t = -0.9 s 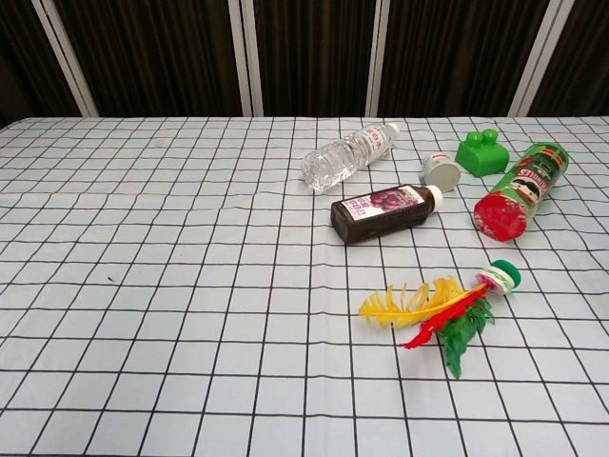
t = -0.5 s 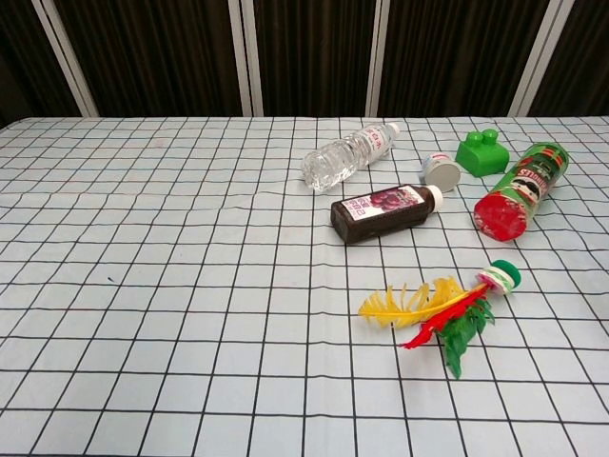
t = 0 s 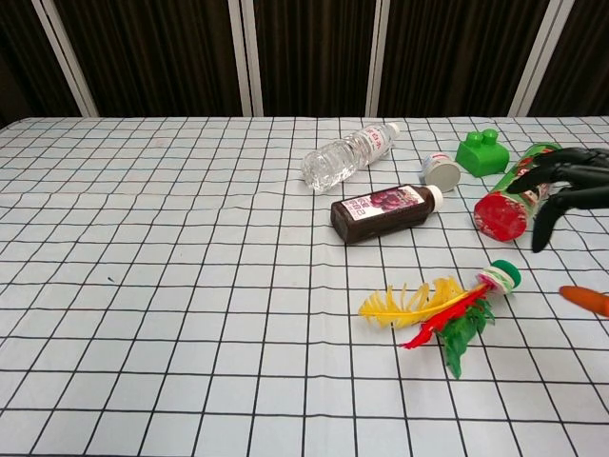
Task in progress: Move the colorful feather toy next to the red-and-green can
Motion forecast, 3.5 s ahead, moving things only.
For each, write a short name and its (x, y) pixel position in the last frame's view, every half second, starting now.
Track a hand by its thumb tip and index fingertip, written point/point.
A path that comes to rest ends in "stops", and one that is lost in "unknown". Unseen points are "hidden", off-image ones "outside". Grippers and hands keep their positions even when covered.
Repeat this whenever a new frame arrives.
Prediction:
colorful feather shuttlecock toy: (449, 309) (449, 309) (449, 309) (449, 309) (449, 313) (461, 279) (509, 236) (536, 213)
five-fingered robot hand: (561, 290)/(537, 249) (462, 339)/(442, 301) (432, 350)/(411, 312) (418, 358)/(402, 324) (413, 343)/(407, 332) (449, 266)/(447, 260) (544, 193)/(532, 182) outside

